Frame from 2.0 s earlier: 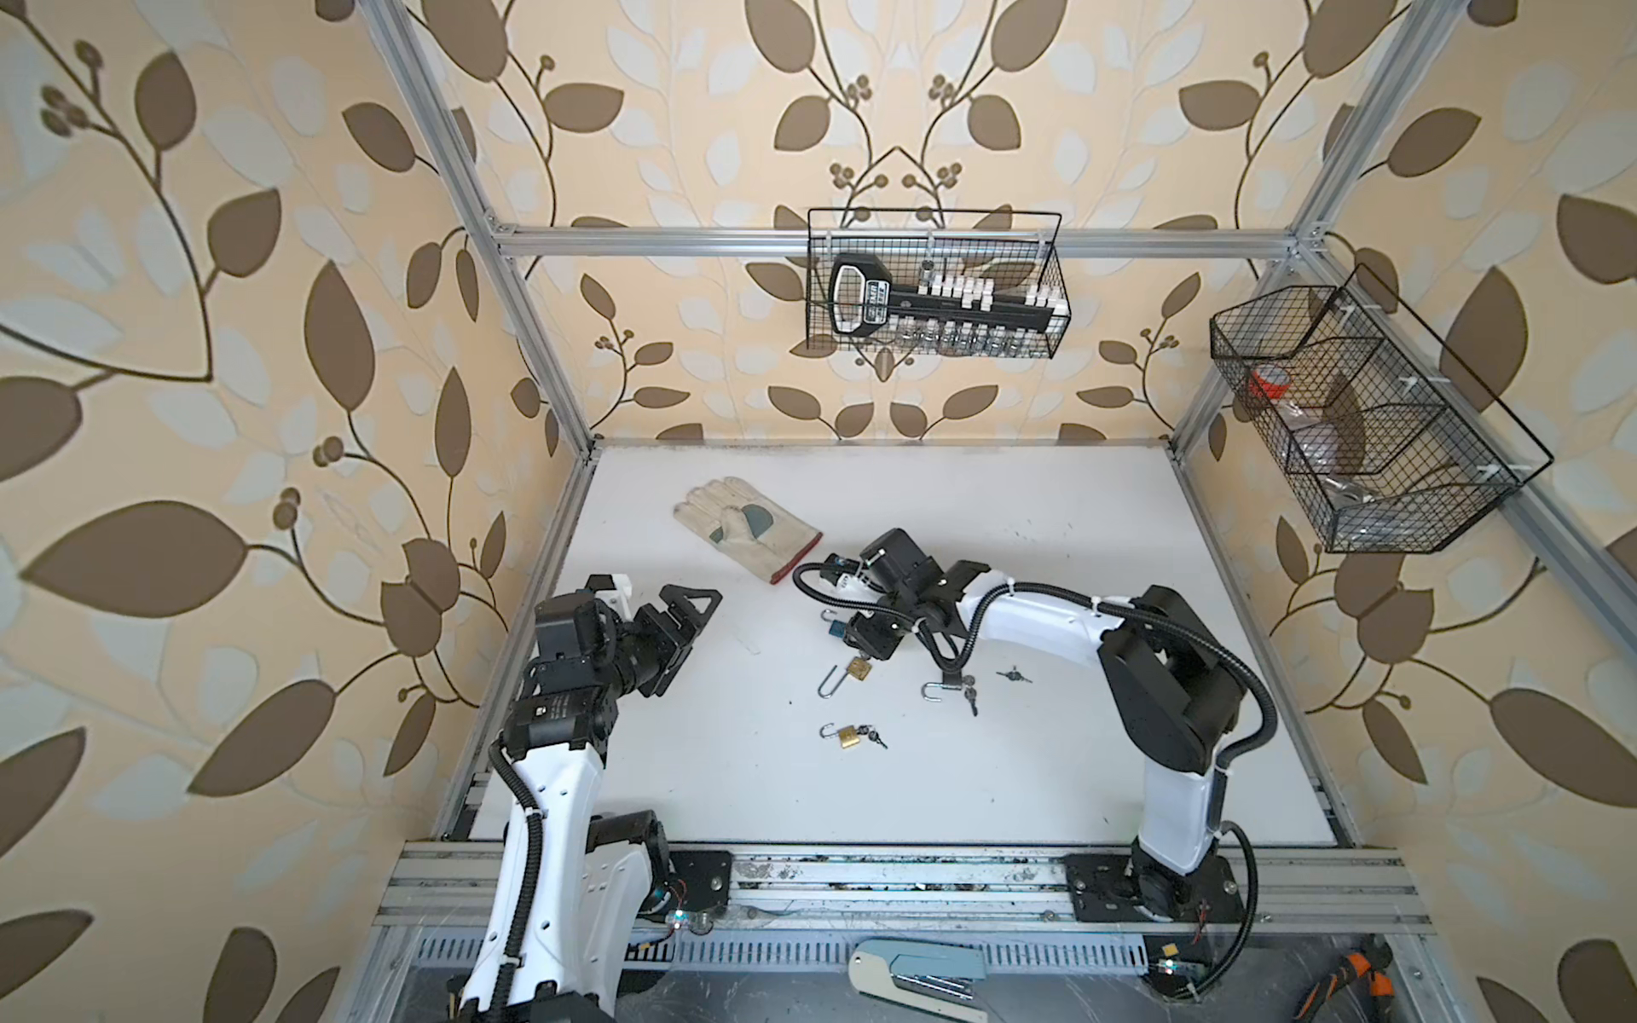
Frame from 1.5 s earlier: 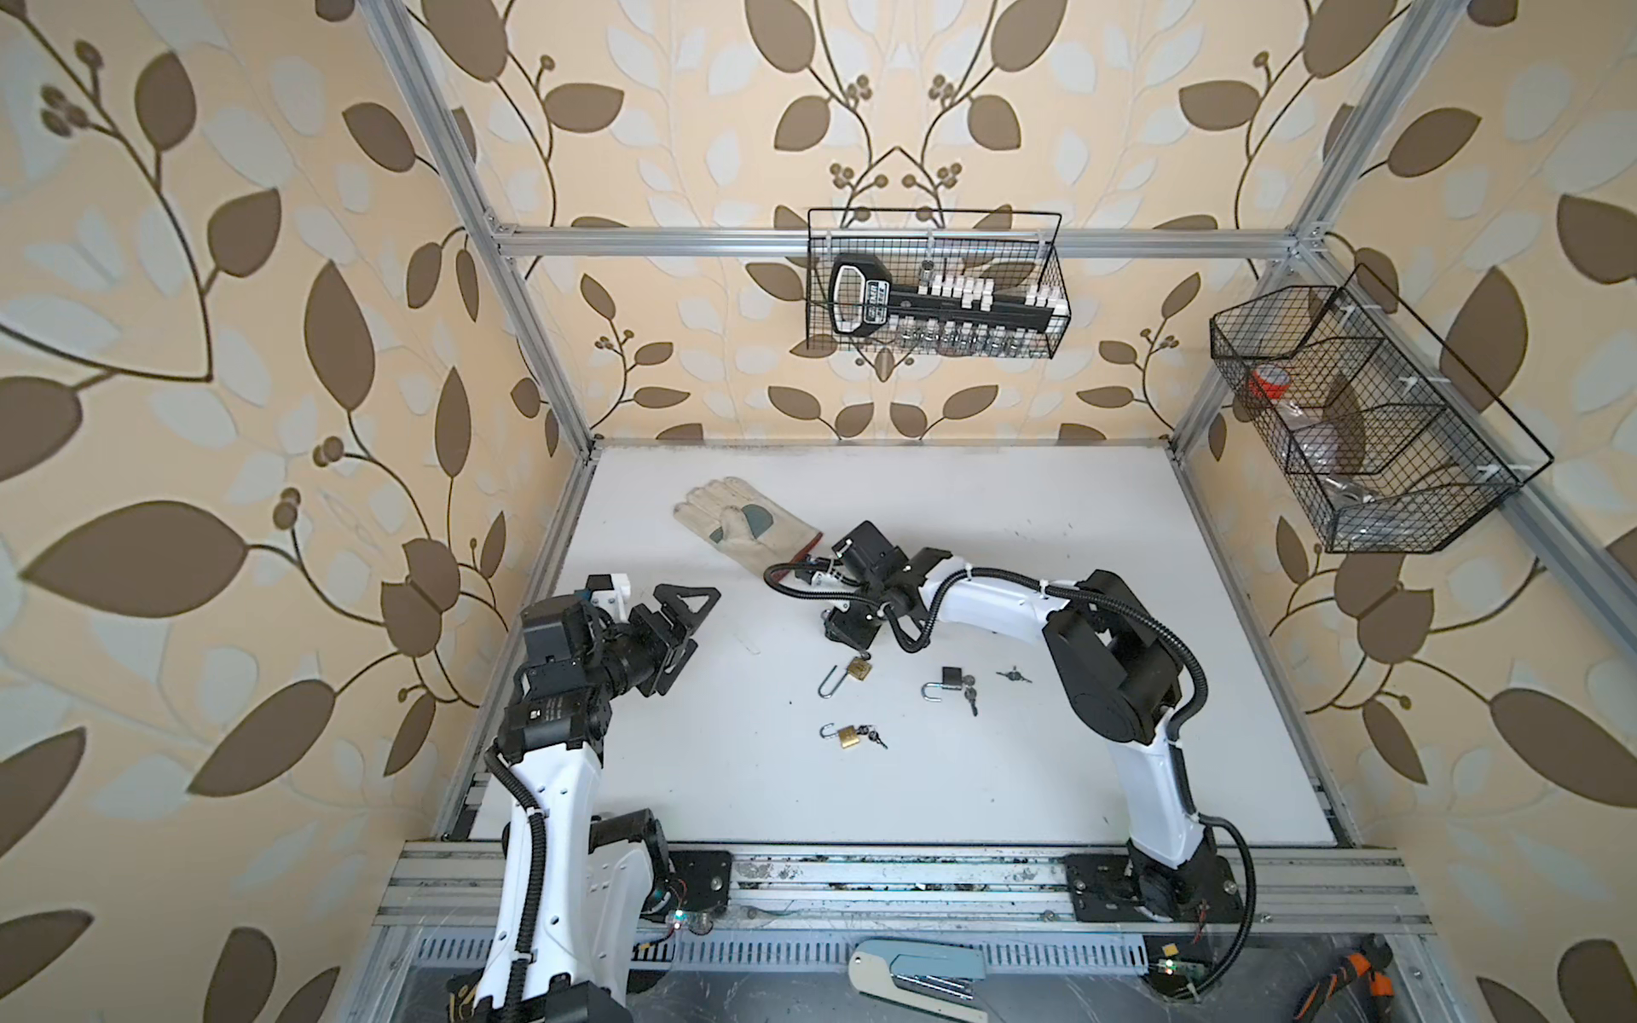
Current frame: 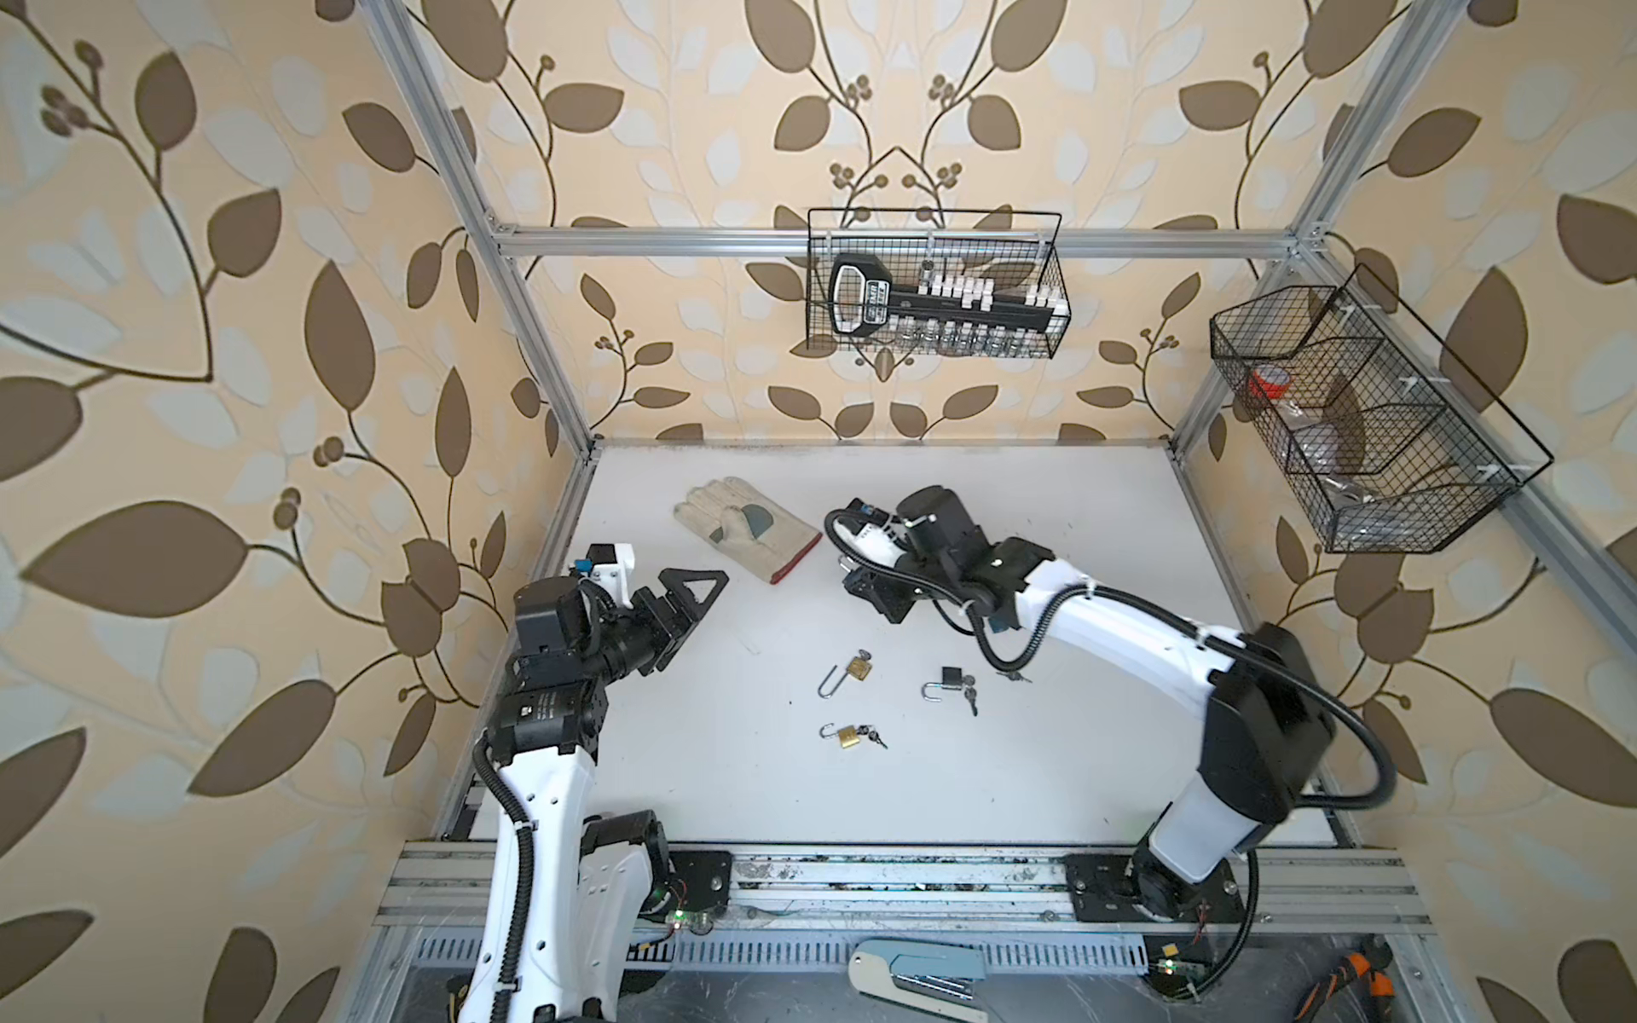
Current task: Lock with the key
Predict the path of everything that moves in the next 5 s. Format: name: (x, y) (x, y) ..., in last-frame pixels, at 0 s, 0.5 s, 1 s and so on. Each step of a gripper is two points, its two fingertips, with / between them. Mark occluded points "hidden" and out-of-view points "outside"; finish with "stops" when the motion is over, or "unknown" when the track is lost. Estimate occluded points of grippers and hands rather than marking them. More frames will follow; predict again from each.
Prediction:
blue padlock: hidden (888, 575) (885, 616) (901, 604) (913, 593) (911, 591) (908, 591) (906, 584) (904, 577) stops
dark keys on ring: hidden hidden (905, 652) (918, 635) (929, 621) (926, 619) (923, 621) (922, 613) (921, 604) stops
robot's left gripper: (699, 613)/(726, 577) (814, 553)/(838, 553) (883, 558)/(896, 579) (899, 578)/(903, 594) (897, 575)/(901, 588) (898, 578)/(899, 581) (896, 574)/(900, 581) (896, 571)/(897, 572) (883, 555)/(884, 556) stops
robot's right gripper: (849, 586)/(857, 576) (887, 589)/(891, 577) (889, 631)/(887, 619) (914, 607)/(912, 595) (918, 607)/(915, 594) (916, 604)/(913, 593) (915, 605)/(912, 594) (915, 601)/(912, 587) (945, 590)/(952, 555) (915, 576)/(916, 546) (912, 584)/(913, 553)

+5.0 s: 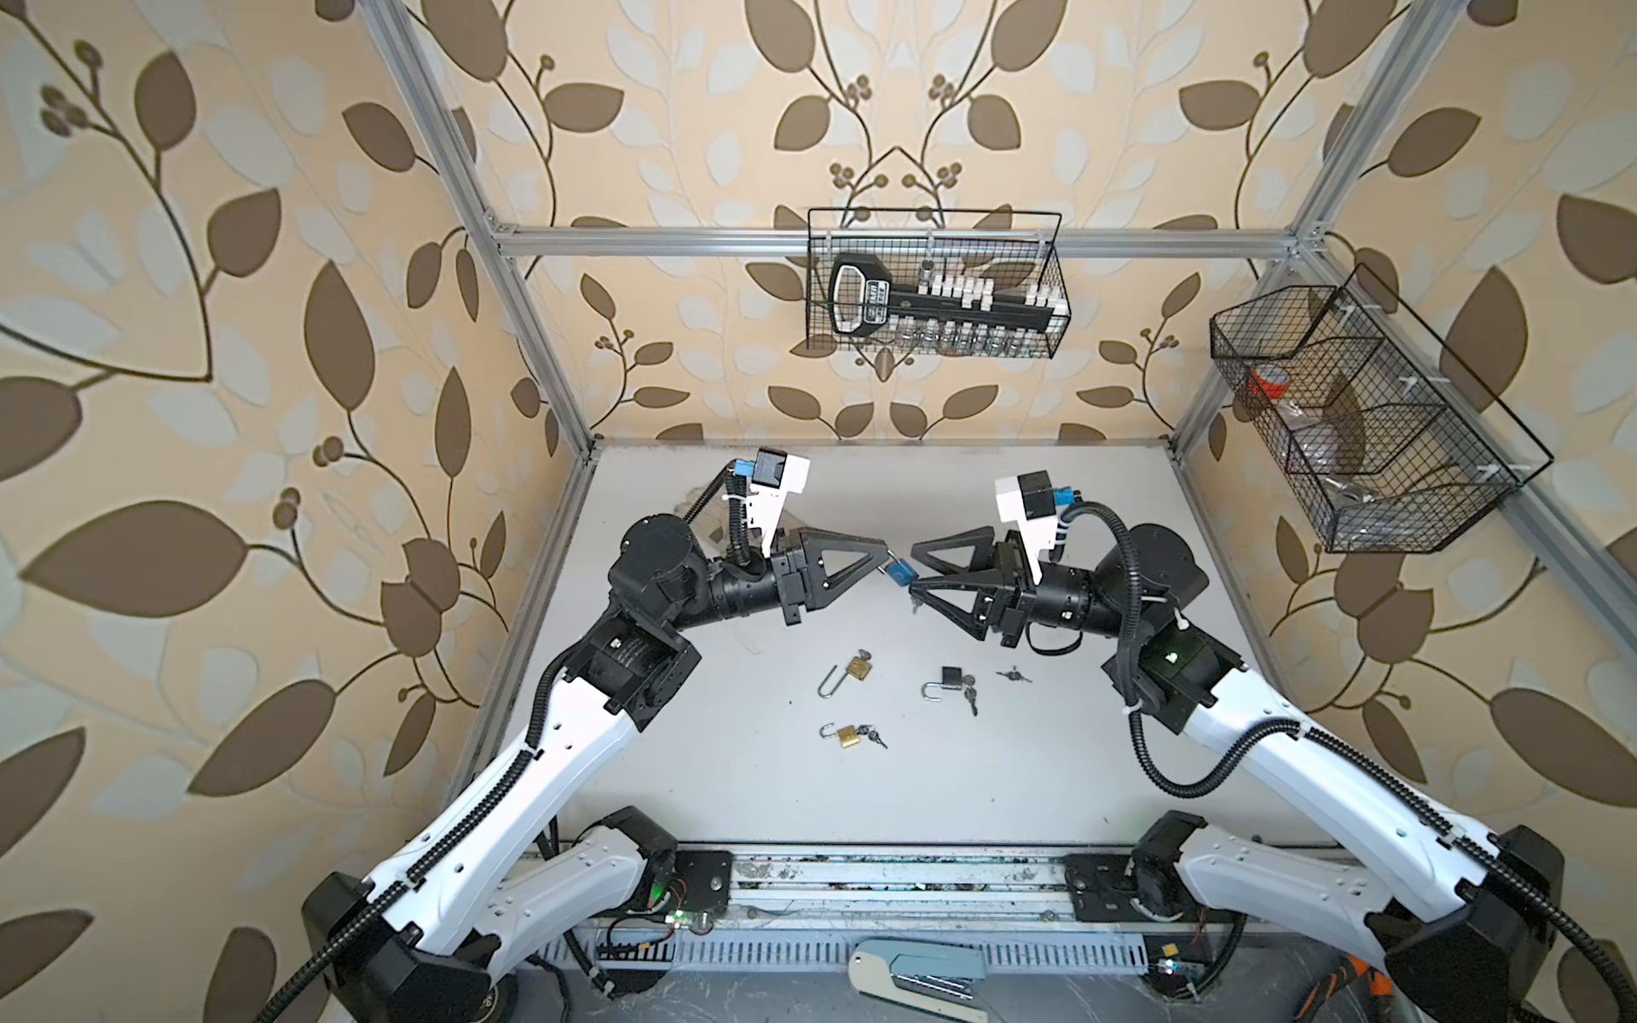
robot's right gripper: (911, 584)/(913, 553) (900, 587)/(900, 567) (895, 577)/(895, 573) (896, 580)/(895, 577) (898, 585)/(897, 582) (900, 583)/(898, 580) (906, 577)/(905, 573) (908, 577)/(906, 573) (937, 609)/(937, 578) (922, 614)/(939, 588) (889, 608)/(907, 580)

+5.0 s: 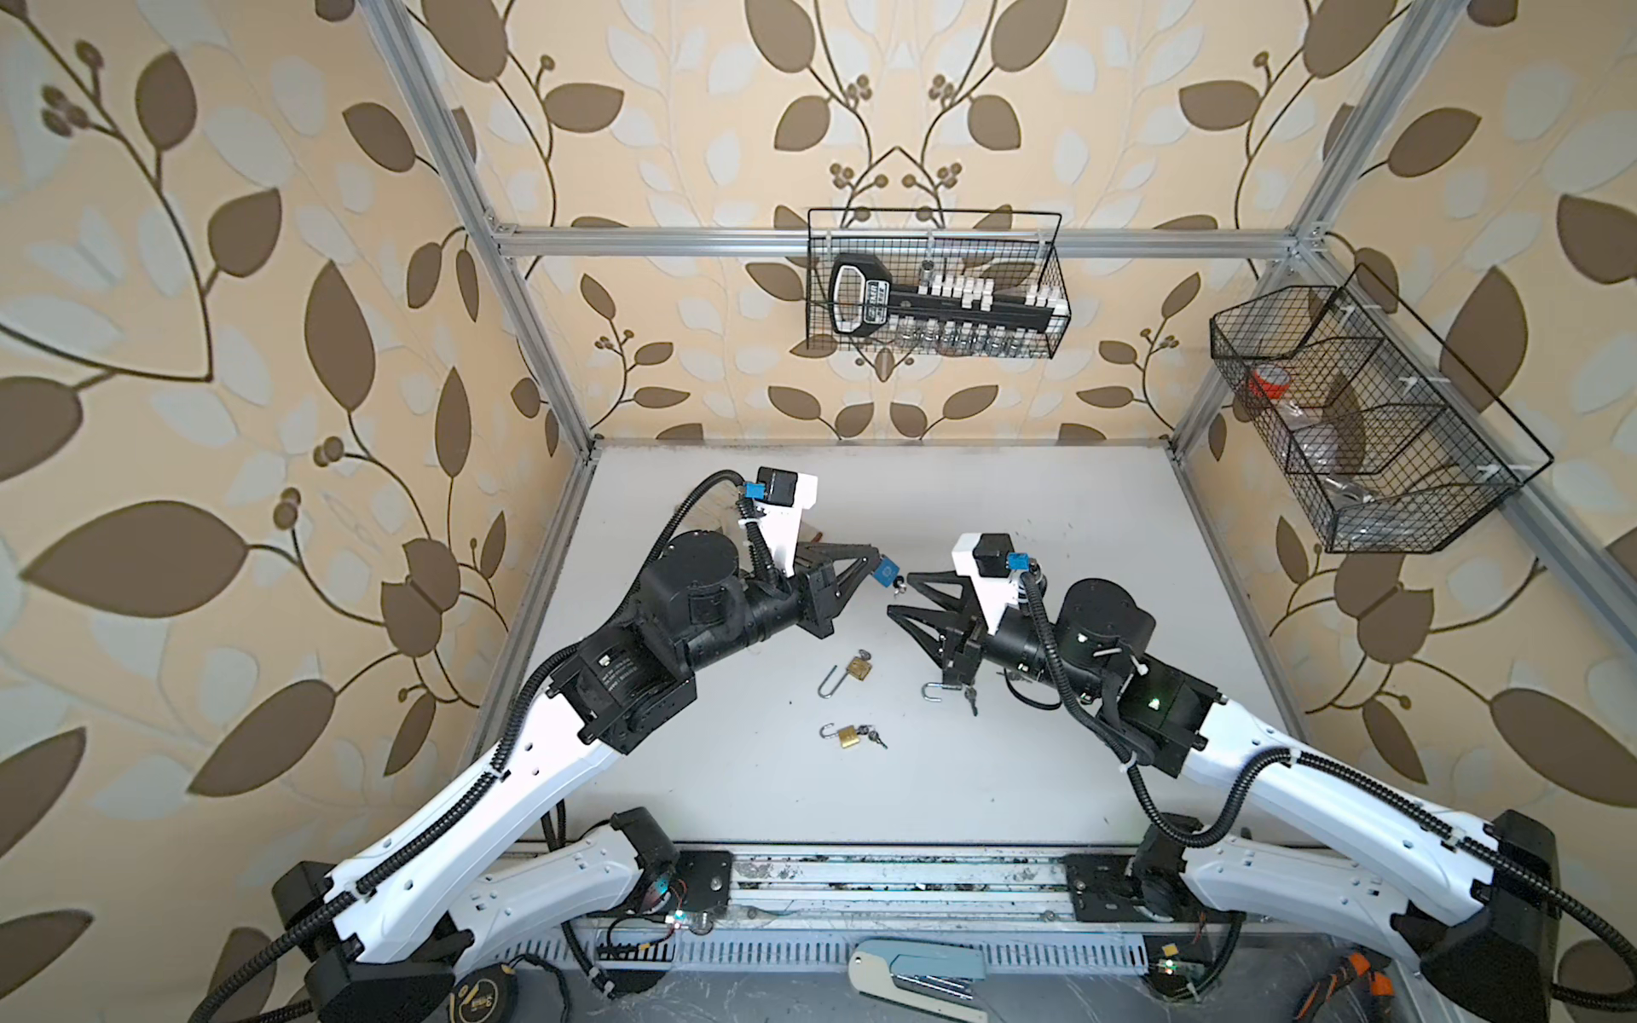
blue padlock: (885, 570) (885, 569) (878, 565) (865, 586) (852, 616) (841, 625) (836, 623) (834, 628) (834, 632) (826, 619) (876, 613)
dark keys on ring: (898, 586) (892, 589) (905, 599) hidden hidden hidden hidden hidden hidden (969, 683) hidden
robot's left gripper: (874, 554)/(877, 555) (875, 554)/(877, 555) (874, 553)/(876, 554) (854, 559)/(856, 560) (850, 612)/(853, 613) (834, 607)/(837, 608) (831, 606)/(834, 606) (831, 617)/(833, 617) (831, 617)/(833, 618) (820, 603)/(823, 604) (876, 598)/(878, 598)
robot's right gripper: (889, 608)/(907, 580) (891, 589)/(897, 581) (905, 593)/(906, 591) (949, 614)/(951, 613) (979, 646)/(981, 646) (988, 668)/(989, 667) (954, 684)/(955, 683) (969, 666)/(970, 665) (972, 683)/(974, 682) (966, 638)/(986, 626) (910, 639)/(937, 599)

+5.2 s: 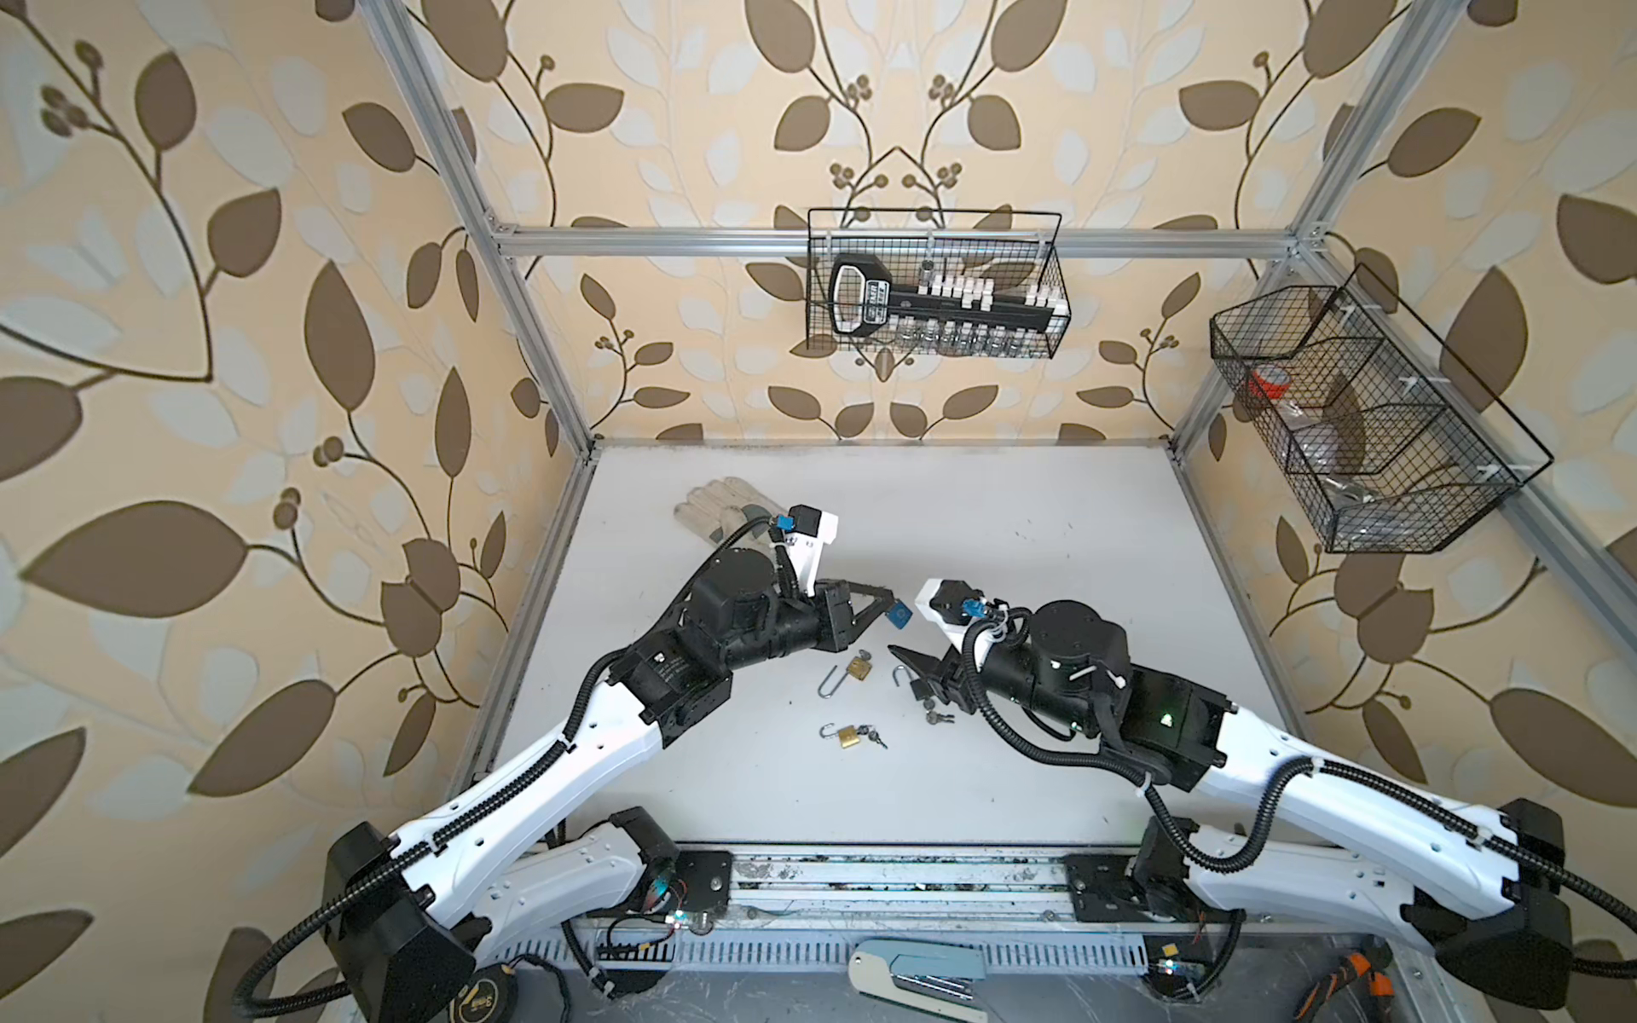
robot's left gripper: (888, 595)/(890, 595) (887, 593)/(889, 593) (887, 594)/(889, 594) (875, 598)/(890, 599) (778, 623)/(836, 614) (764, 658)/(820, 641) (764, 659)/(820, 641) (750, 649)/(801, 624) (733, 659)/(773, 622) stops
robot's right gripper: (892, 645)/(920, 601) (888, 632)/(911, 598) (884, 622)/(901, 596) (891, 618)/(901, 603) (964, 617)/(975, 609) (960, 631)/(970, 624) (956, 638)/(973, 626) (944, 622)/(969, 608) (917, 690)/(946, 676) (912, 697)/(939, 683) (915, 694)/(931, 686)

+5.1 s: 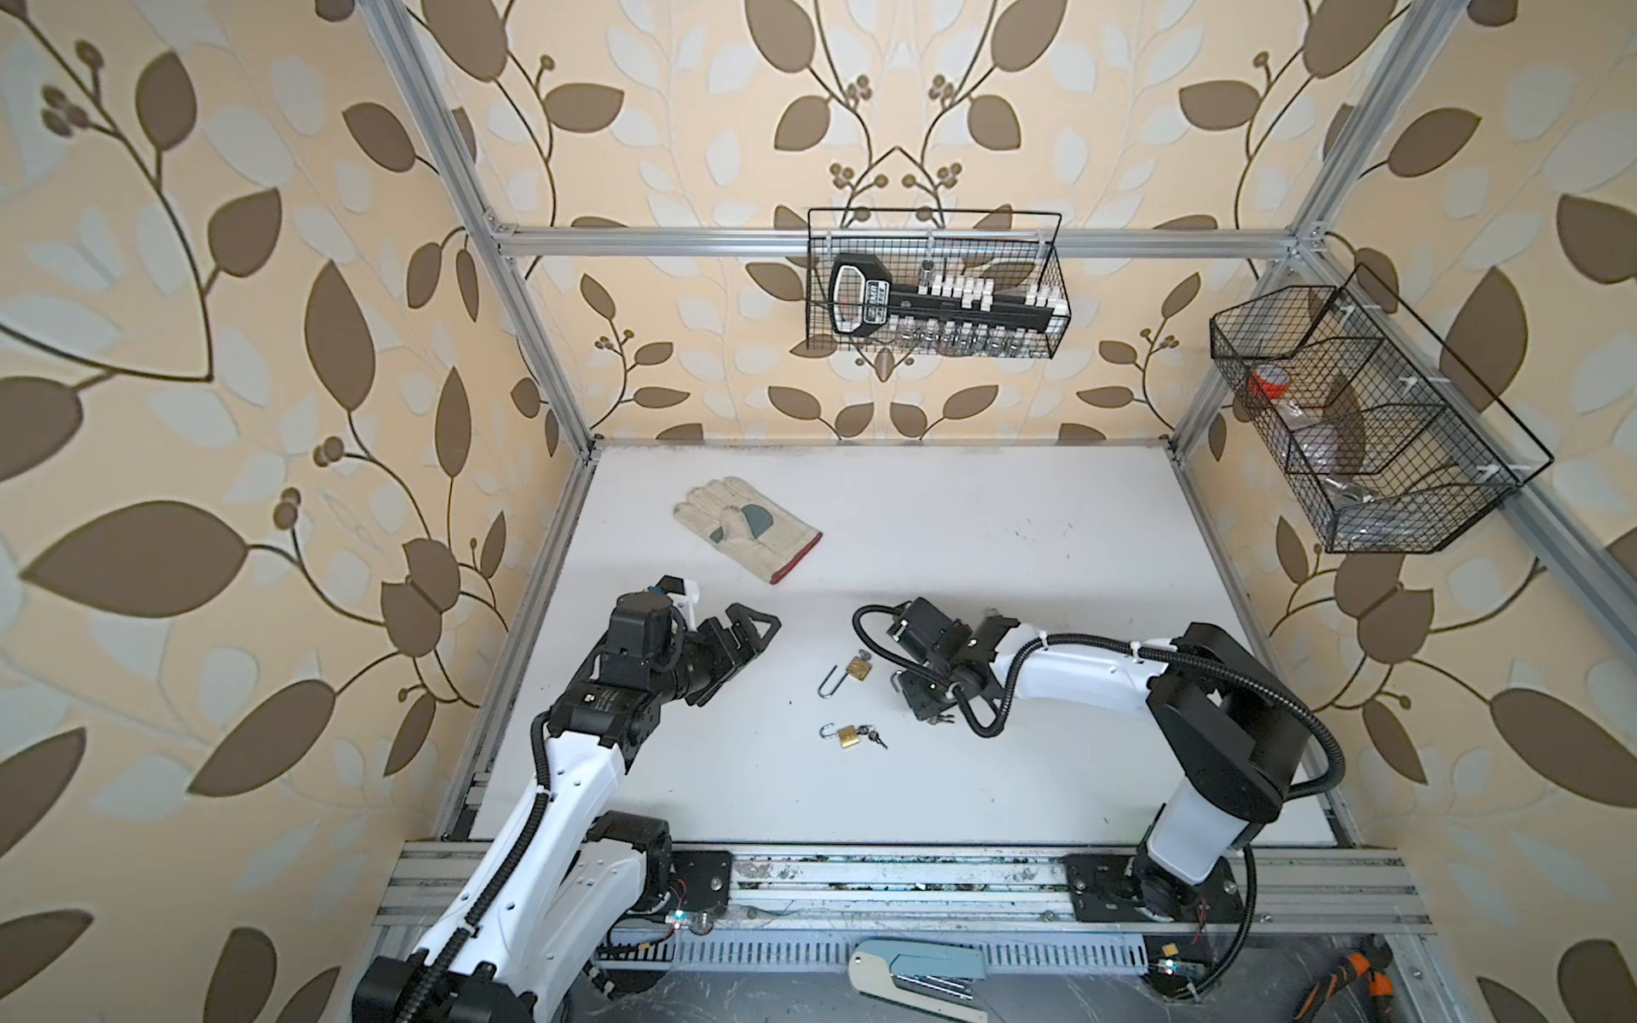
black padlock with keys: (923, 691) (921, 652) (919, 642) (914, 642) (913, 641) (910, 622) (905, 593) (908, 598) stops
robot's left gripper: (738, 660)/(777, 623) (771, 623)/(812, 598) (858, 614)/(879, 618) (883, 632)/(893, 636) (889, 632)/(891, 632) (884, 596)/(885, 597) (876, 577)/(877, 577) (879, 580)/(880, 581) (879, 582)/(879, 583) (878, 584)/(879, 585) (898, 570)/(899, 572)
robot's right gripper: (916, 695)/(932, 687) (917, 654)/(933, 644) (915, 649)/(926, 632) (909, 650)/(918, 632) (908, 652)/(917, 634) (924, 633)/(946, 589) (908, 625)/(922, 584) (904, 624)/(909, 595) (903, 616)/(908, 595) (904, 610)/(906, 602) (927, 601)/(926, 594)

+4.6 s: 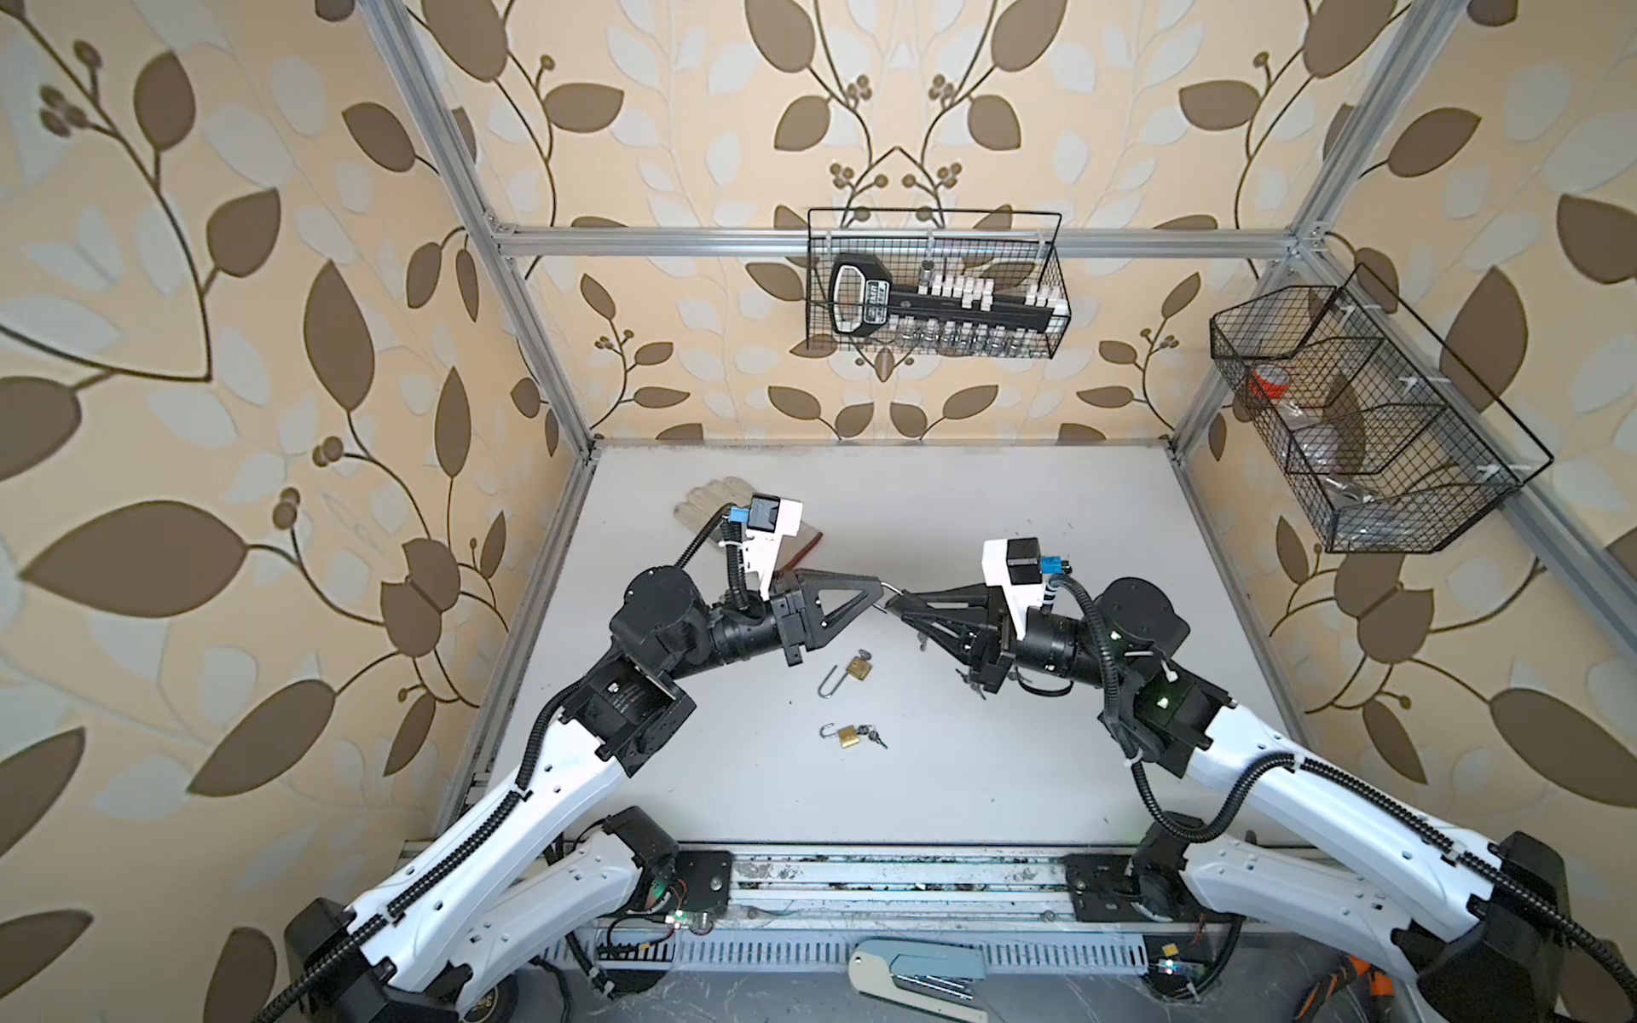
black padlock with keys: (905, 606) (920, 608) (931, 609) (929, 603) (932, 602) (936, 603) (935, 604) (911, 595) (886, 584) (862, 573) (857, 570)
robot's left gripper: (878, 586)/(879, 587) (901, 575)/(901, 577) (905, 582)/(905, 584) (905, 579)/(906, 581) (910, 577)/(911, 580) (927, 580)/(927, 583) (916, 586)/(917, 588) (863, 546)/(865, 546) (850, 557)/(852, 557) (831, 560)/(833, 559) (832, 557)/(833, 556)
robot's right gripper: (905, 611)/(906, 603) (931, 608)/(929, 600) (935, 616)/(933, 609) (933, 606)/(930, 600) (932, 599)/(930, 592) (938, 595)/(935, 588) (952, 608)/(952, 581) (964, 600)/(986, 568) (919, 614)/(942, 578) (893, 608)/(918, 570) (874, 599)/(902, 563)

